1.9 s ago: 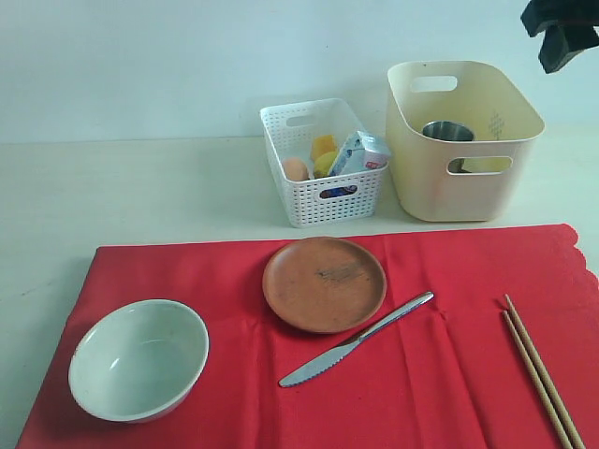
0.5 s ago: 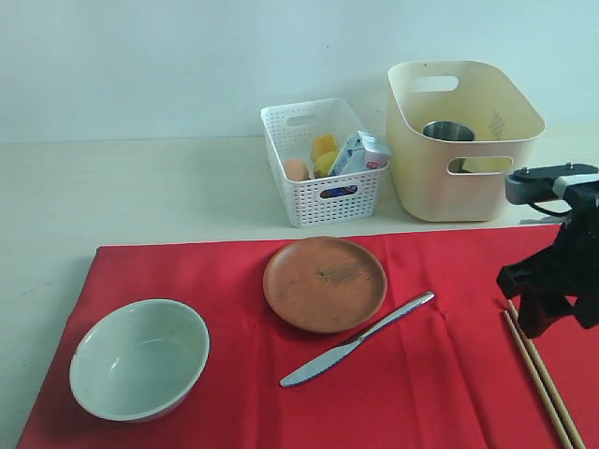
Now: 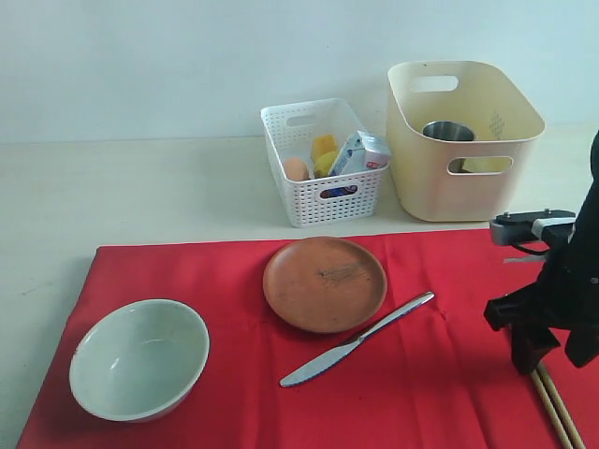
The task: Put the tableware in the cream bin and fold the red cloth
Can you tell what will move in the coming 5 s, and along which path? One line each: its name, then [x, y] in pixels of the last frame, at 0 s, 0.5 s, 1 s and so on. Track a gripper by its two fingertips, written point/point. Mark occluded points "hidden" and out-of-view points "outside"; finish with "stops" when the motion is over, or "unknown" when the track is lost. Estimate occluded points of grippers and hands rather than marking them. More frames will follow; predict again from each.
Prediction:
wooden chopstick: [547, 374] [547, 374] [551, 374] [567, 330] [575, 267] [528, 183] [487, 98] [469, 108] [438, 132] [431, 138] [431, 138]
wooden chopstick: [540, 385] [540, 385] [549, 385] [569, 341] [578, 282] [502, 353] [469, 385] stops
robot's right gripper: [518, 366]/[572, 359] [507, 364]/[561, 360] [523, 363]/[553, 362] [547, 351]/[553, 350] [552, 238]/[558, 238] [509, 99]/[515, 99] outside [455, 56]/[460, 55] [474, 58]/[516, 47] [469, 150]/[508, 147] [449, 330]/[482, 310]

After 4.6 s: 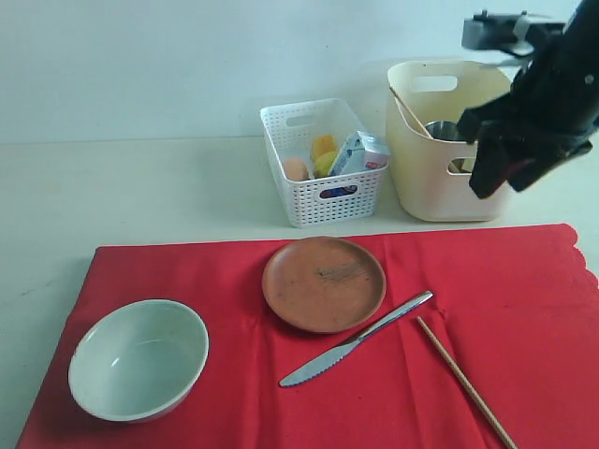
wooden chopstick: [469, 385] [470, 387] [470, 388] [471, 392] [496, 322] [505, 186] [495, 101] [479, 79] [466, 118] [458, 143] [458, 143]
robot's right gripper: [471, 188]/[509, 182] [446, 351]/[478, 329] [459, 415]/[488, 389] [477, 409]/[481, 405] [479, 335]/[484, 331] [485, 182]/[491, 179] outside [472, 31]/[478, 30] [454, 97]/[473, 92] [491, 55]/[531, 47] [485, 68]/[526, 63]

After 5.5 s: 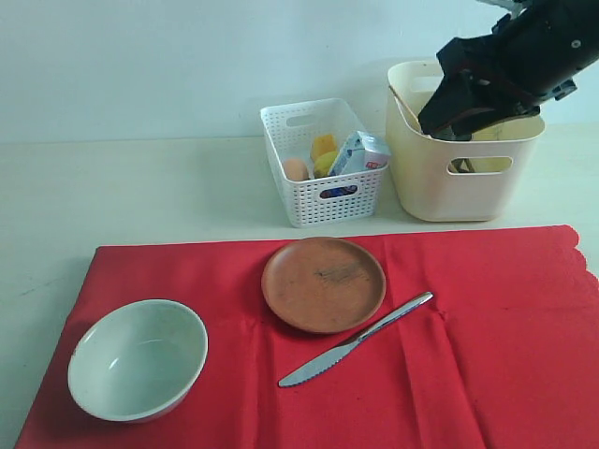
brown wooden plate: [324, 284] [324, 284] [324, 284] [324, 284] [321, 278] [314, 261] [319, 149] [398, 30] [522, 62] [509, 70] [484, 109]
robot's right gripper: [418, 125]/[451, 129] [386, 178]/[415, 185] [362, 246]/[391, 251] [362, 278]/[392, 284] [362, 290]/[375, 294] [364, 272]/[371, 274] [361, 105]/[368, 107] outside [570, 43]/[578, 43] [553, 54]/[561, 54] [534, 70]/[565, 70]

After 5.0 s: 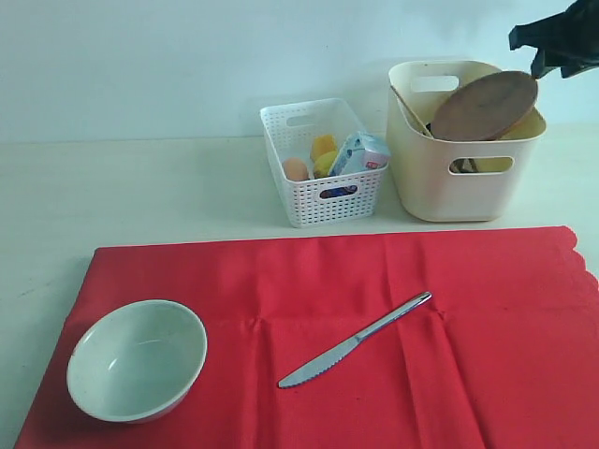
brown wooden plate: [484, 109] [474, 113] [464, 117] [458, 120] [458, 120] [458, 120] hidden hidden [458, 120] stops
pale green bowl: [139, 360] [139, 360] [139, 360] [139, 360] [139, 360] [139, 360] [142, 363] [189, 189] [283, 52] [430, 38] [456, 77]
robot's right gripper: [534, 70]/[565, 70] outside outside [336, 11]/[376, 20] [159, 124]/[207, 117] [145, 294]/[187, 268] [173, 343]/[196, 327] [185, 208]/[188, 205] outside [500, 12]/[503, 12] [492, 89]/[495, 91]

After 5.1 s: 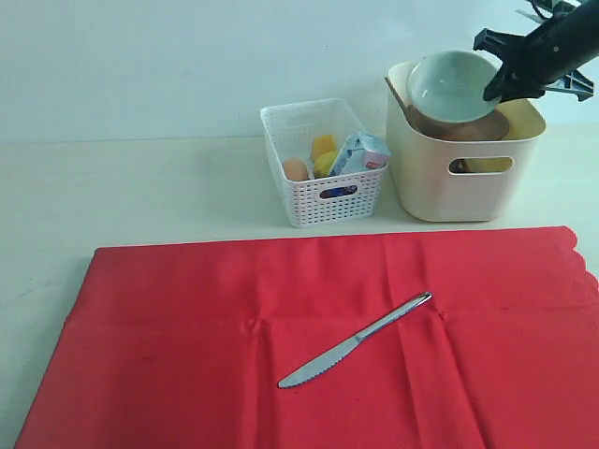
pale green bowl: [455, 87] [460, 98] [460, 98] [460, 98] [460, 98] [460, 98] [460, 98] hidden hidden hidden hidden
steel table knife: [356, 340] [356, 340] [356, 340] [356, 340] [356, 340] [356, 340] [356, 340] [358, 330] [362, 310] [361, 241] [393, 95]
robot's right gripper: [487, 94]/[494, 97] [483, 61]/[530, 78] [507, 11]/[559, 27] [450, 34]/[492, 41] [358, 168]/[392, 165] [376, 326]/[378, 290] [392, 353]/[378, 311] [382, 348]/[374, 320] [391, 343]/[388, 334] [376, 262]/[376, 252] [373, 100]/[382, 91]

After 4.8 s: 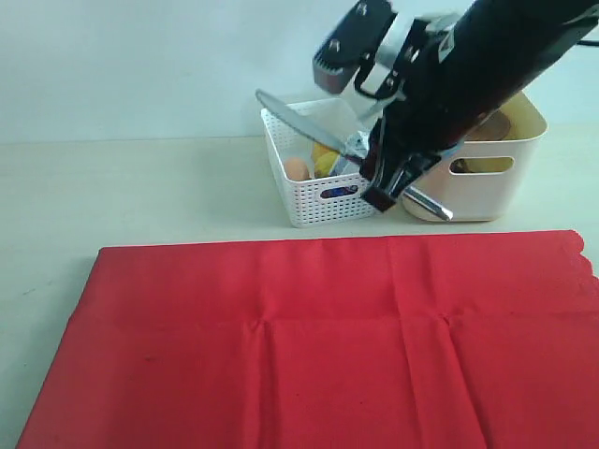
steel table knife: [354, 155] [451, 5] [502, 9] [486, 45] [464, 71] hidden hidden hidden hidden hidden hidden
robot's right gripper: [367, 175]/[372, 166] outside outside [475, 42]/[486, 42] [459, 98]/[468, 96] [447, 124]/[473, 114] [457, 97]/[489, 85] [505, 78]/[530, 70] [593, 60]/[594, 60] outside outside

